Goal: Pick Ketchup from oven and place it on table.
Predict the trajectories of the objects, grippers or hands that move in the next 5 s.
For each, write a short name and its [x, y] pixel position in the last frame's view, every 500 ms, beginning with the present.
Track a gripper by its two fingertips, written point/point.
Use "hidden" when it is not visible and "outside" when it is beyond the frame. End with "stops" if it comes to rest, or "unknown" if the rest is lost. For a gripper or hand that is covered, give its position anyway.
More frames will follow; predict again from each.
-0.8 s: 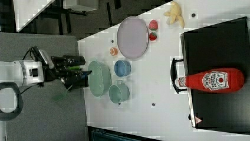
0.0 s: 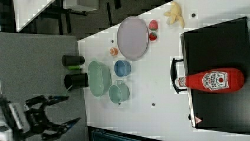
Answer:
red ketchup bottle: [214, 81] [214, 81] [214, 81] [214, 81] [216, 83] [218, 85] [176, 77] [128, 68] [81, 59] [100, 70] [131, 84]
black robot gripper: [69, 98]/[81, 118] [119, 88]/[128, 112] [170, 78]/[176, 106] [201, 72]/[205, 102] [208, 72]/[211, 100] [215, 73]/[217, 98] [173, 67]/[178, 89] [125, 60]/[133, 79] [77, 53]/[88, 69] [96, 65]/[106, 78] [129, 80]/[136, 90]

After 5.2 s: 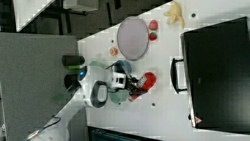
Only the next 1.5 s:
red ketchup bottle: [143, 85] [151, 83] stops
black robot gripper: [141, 81]/[148, 92] [147, 75]/[153, 88] [127, 69]/[134, 82] [80, 71]/[90, 86]

